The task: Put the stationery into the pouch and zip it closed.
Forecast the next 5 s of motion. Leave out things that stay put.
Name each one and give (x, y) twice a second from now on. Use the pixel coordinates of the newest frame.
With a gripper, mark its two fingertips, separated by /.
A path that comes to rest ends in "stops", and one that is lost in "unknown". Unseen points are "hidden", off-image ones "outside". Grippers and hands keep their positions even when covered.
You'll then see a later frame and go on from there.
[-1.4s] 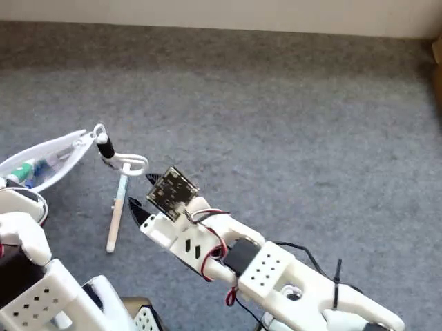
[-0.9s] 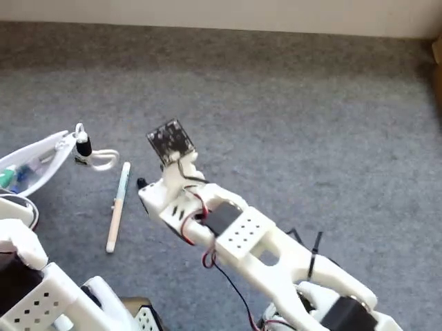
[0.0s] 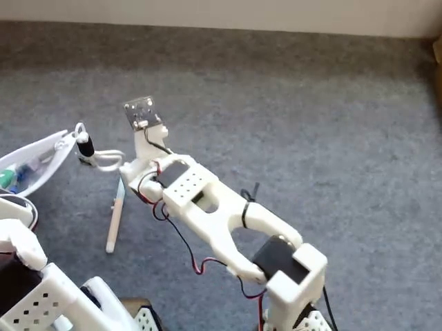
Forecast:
translucent zip pouch: (29, 166) (29, 166) (29, 166) (35, 165) (48, 160) (69, 157) (95, 157) (121, 161) (130, 161) (135, 163) (123, 164)
pastel pink and blue pen: (118, 208) (124, 209) (131, 210) (141, 213) (155, 216) (175, 217) (195, 214) (213, 209) (215, 212) (215, 211) (214, 199)
left gripper: (0, 183)/(2, 185) (0, 183)/(2, 185) (0, 183)/(2, 185) (3, 179)/(6, 181) (10, 171)/(14, 173) (27, 161)/(33, 163) (52, 154)/(57, 156) (76, 149)/(82, 152) (85, 147)/(90, 150) (89, 148)/(95, 151) (78, 150)/(84, 153)
right gripper: (125, 185)/(146, 171) (125, 183)/(141, 173) (124, 181)/(137, 175) (127, 180)/(137, 177) (135, 183)/(144, 179) (155, 182)/(164, 178) (181, 177)/(190, 174) (204, 171)/(214, 168) (205, 174)/(215, 171) (206, 172)/(215, 170) (206, 160)/(217, 156)

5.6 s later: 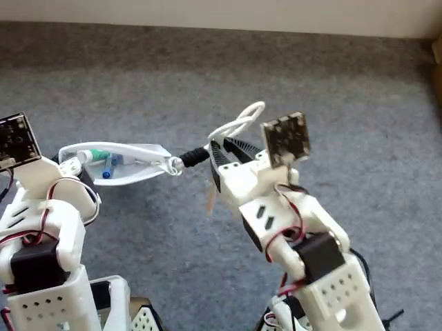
pastel pink and blue pen: (213, 179) (209, 178) (207, 201) (205, 238) (191, 257) (164, 227) (147, 195) (147, 181) (146, 167) (135, 172) (127, 170)
right gripper: (211, 143)/(222, 139) (215, 159)/(229, 155) (215, 187)/(229, 178) (201, 220)/(213, 210) (178, 233)/(189, 222) (159, 212)/(172, 199) (151, 192)/(165, 177) (151, 182)/(164, 169) (151, 172)/(164, 161) (151, 178)/(164, 168) (139, 177)/(151, 168)

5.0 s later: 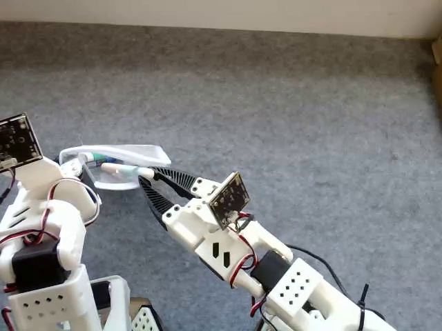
pastel pink and blue pen: (127, 170) (124, 173) (129, 167) (124, 164) stops
right gripper: (139, 177)/(151, 168) (135, 183)/(145, 172) (146, 197)/(165, 173) (157, 196)/(178, 174) (164, 192)/(185, 171) (164, 191)/(184, 172) (163, 186)/(182, 168) (164, 178)/(184, 161) (169, 173)/(190, 157) (165, 173)/(184, 159) (161, 174)/(178, 163)

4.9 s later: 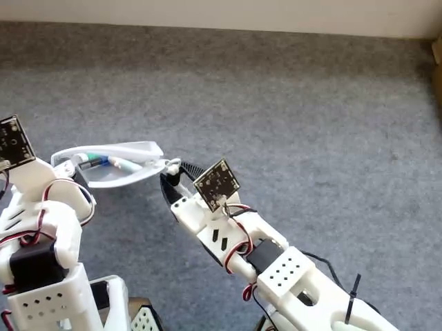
translucent zip pouch: (109, 164) (107, 165) (117, 165) (138, 157) (159, 148) (180, 140) (200, 153) (215, 150) (215, 147) (217, 146) (220, 157)
pastel pink and blue pen: (121, 163) (119, 165) (129, 174) (143, 165) (158, 156) (172, 147) (181, 155) (191, 152) (191, 149) (193, 149) (194, 159)
left gripper: (66, 154)/(71, 157) (64, 155)/(70, 158) (71, 152)/(77, 154) (103, 151)/(121, 157) (134, 149)/(165, 160) (166, 148)/(209, 162) (150, 148)/(194, 162) (146, 152)/(187, 169) (150, 167)/(187, 188) (153, 175)/(192, 198) (172, 181)/(205, 212)
right gripper: (161, 173)/(179, 162) (159, 177)/(176, 166) (168, 197)/(181, 188) (169, 206)/(182, 194) (169, 214)/(184, 201) (170, 223)/(185, 208) (171, 221)/(187, 207) (185, 208)/(202, 194) (194, 201)/(212, 188) (202, 201)/(220, 189) (207, 208)/(225, 195)

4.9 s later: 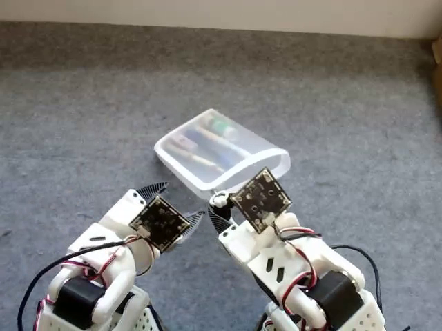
translucent zip pouch: (220, 154) (220, 168) (219, 167) (215, 168) (210, 172) (205, 173) (194, 179) (187, 179) (181, 177) (176, 174) (175, 170)
pastel pink and blue pen: (195, 156) (189, 173) (189, 172) (185, 175) (178, 184) (173, 187) (162, 196) (162, 195) (165, 191) (164, 186) (164, 181)
left gripper: (168, 182)/(205, 212) (184, 179)/(207, 215) (196, 180)/(210, 212) (198, 184)/(205, 201) (196, 191)/(200, 197) (192, 189)/(196, 195) (183, 193)/(189, 199) (166, 193)/(175, 198) (147, 191)/(159, 194) (137, 186)/(150, 188) (136, 180)/(149, 181)
right gripper: (209, 205)/(226, 194) (200, 216)/(220, 201) (201, 216)/(220, 202) (201, 217)/(221, 203) (219, 194)/(237, 180) (235, 174)/(252, 160) (241, 168)/(259, 154) (248, 158)/(267, 144) (256, 147)/(276, 133) (259, 142)/(279, 129) (259, 141)/(278, 130)

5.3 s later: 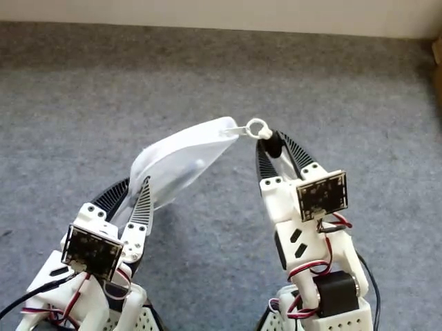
translucent zip pouch: (174, 168) (184, 165) (204, 150) (218, 159) (229, 167) stops
pastel pink and blue pen: (164, 179) (169, 174) (182, 159) (206, 152) (226, 147) (228, 151) stops
left gripper: (136, 176)/(148, 177) (130, 170)/(147, 170) (106, 159)/(137, 157) (109, 154)/(140, 151) (111, 150)/(140, 147) (110, 150)/(128, 148) (110, 153)/(113, 153) (110, 153)/(113, 153) (110, 154)/(113, 154) (125, 178)/(128, 179) (135, 198)/(138, 199)
right gripper: (258, 140)/(277, 131) (259, 164)/(276, 157) (266, 195)/(279, 191) (267, 201)/(281, 196) (268, 205)/(283, 200) (269, 206)/(285, 201) (276, 204)/(283, 202) (277, 201)/(282, 200) (276, 201)/(280, 199) (285, 204)/(290, 204) (296, 214)/(301, 213)

